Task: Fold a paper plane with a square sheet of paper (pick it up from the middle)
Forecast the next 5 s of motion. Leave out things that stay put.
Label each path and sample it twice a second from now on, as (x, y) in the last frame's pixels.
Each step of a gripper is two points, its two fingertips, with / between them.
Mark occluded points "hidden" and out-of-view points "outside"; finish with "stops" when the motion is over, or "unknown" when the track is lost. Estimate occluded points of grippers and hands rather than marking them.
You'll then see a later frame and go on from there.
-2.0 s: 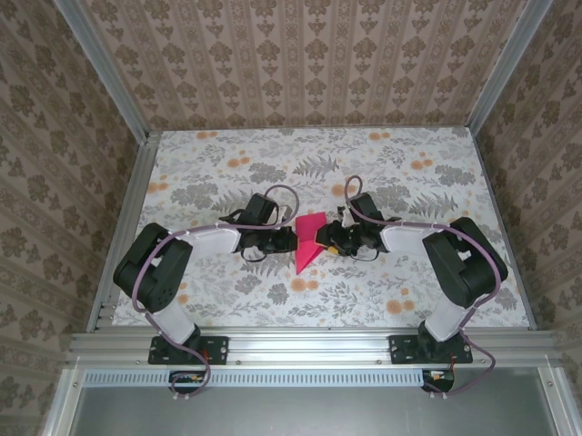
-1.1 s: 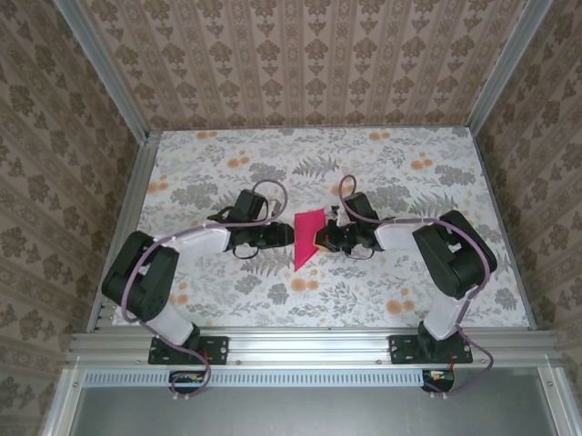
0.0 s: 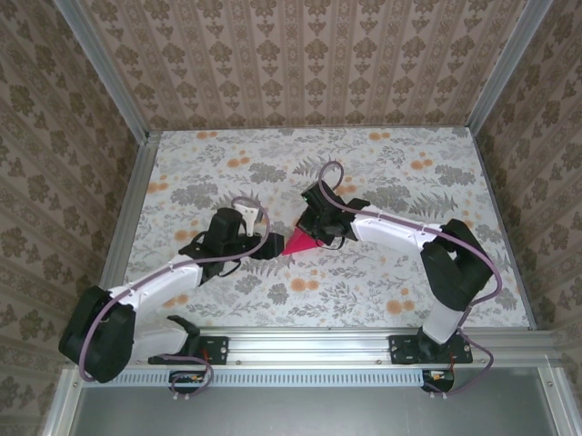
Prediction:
pink folded paper: (314, 232) (332, 242) (333, 240) (333, 239) (334, 238) (335, 236) (334, 235) (332, 236) (328, 235) stops
robot's left gripper: (260, 235)/(282, 239) (279, 237)/(299, 253) (300, 238)/(313, 255) (309, 237)/(316, 247) (312, 240)/(314, 243) (314, 240)/(316, 244) (320, 235)/(322, 239) (318, 237)/(320, 239) (317, 239)/(319, 240) (315, 236)/(317, 236) (316, 235)/(318, 235)
robot's right gripper: (304, 229)/(305, 229) (325, 236)/(326, 237) (327, 238)/(327, 238) (324, 239)/(325, 239) (329, 225)/(334, 236) (331, 227)/(334, 231) (330, 227)/(333, 232) (350, 216)/(360, 230) (345, 227)/(356, 238) (327, 230)/(337, 238) (320, 228)/(329, 235)

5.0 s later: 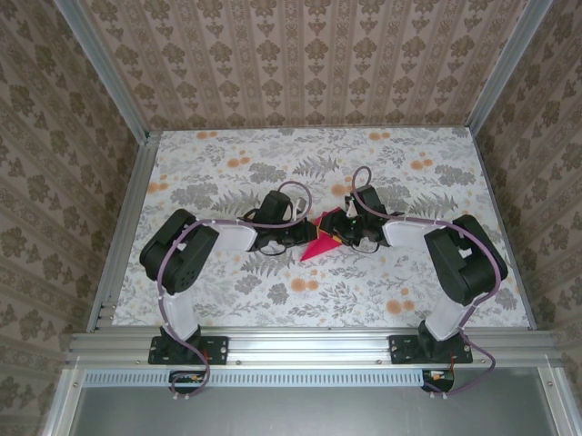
robot's left gripper: (316, 236)/(318, 235) (317, 239)/(318, 239) (317, 241)/(319, 240) (316, 241)/(320, 240) (314, 246)/(317, 245) (320, 240)/(321, 240) (322, 241)/(323, 240) (324, 242)/(324, 242) (322, 245)/(325, 243) (316, 244)/(324, 243) (318, 249)/(326, 248)

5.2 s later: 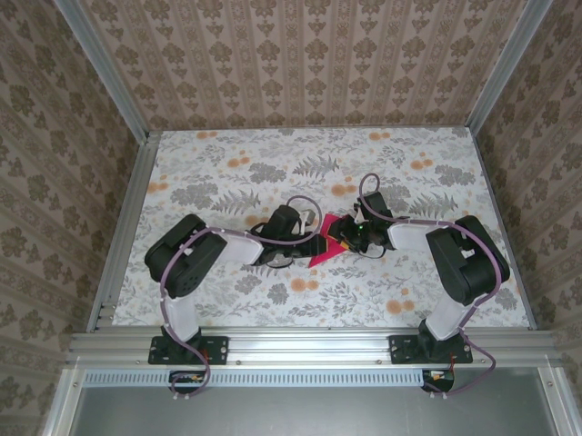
robot's left gripper: (320, 248)/(326, 247) (326, 246)/(327, 246) (328, 244)/(328, 244) (328, 245)/(328, 245) (327, 246)/(328, 246) (320, 246)/(324, 244) (318, 244)/(321, 242) (327, 245)/(329, 244) (325, 248)/(326, 247) (324, 250)/(325, 250) (314, 242)/(316, 241)

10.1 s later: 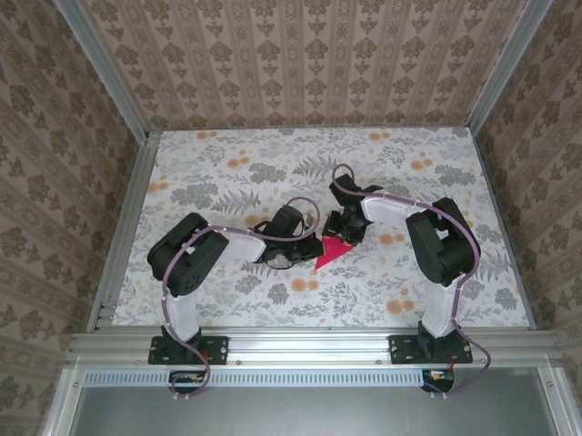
robot's right gripper: (330, 239)/(344, 245) (333, 226)/(348, 232) (327, 240)/(330, 242) (326, 245)/(328, 246) (327, 243)/(329, 244) (329, 238)/(330, 239) (330, 232)/(332, 233) (337, 219)/(339, 220) (345, 207)/(348, 208) (339, 223)/(342, 224) (326, 240)/(328, 240)

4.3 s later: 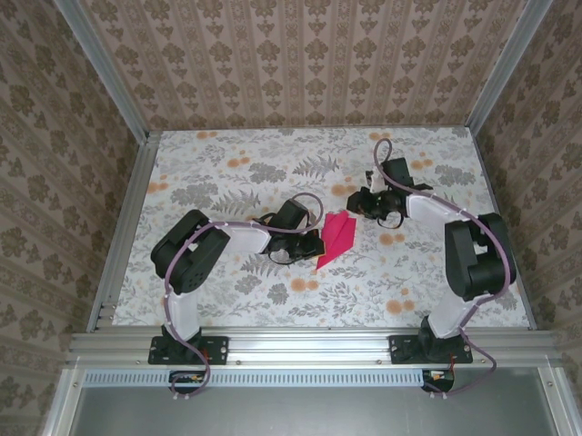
robot's left gripper: (322, 254)/(322, 254) (322, 254)/(323, 254) (321, 255)/(322, 254) (322, 259)/(325, 258) (319, 263)/(322, 262) (317, 263)/(320, 262) (317, 265)/(321, 264) (315, 266)/(318, 265) (316, 252)/(318, 252) (323, 250)/(324, 250) (323, 255)/(325, 255)
robot's right gripper: (346, 208)/(351, 210) (325, 236)/(327, 237) stops

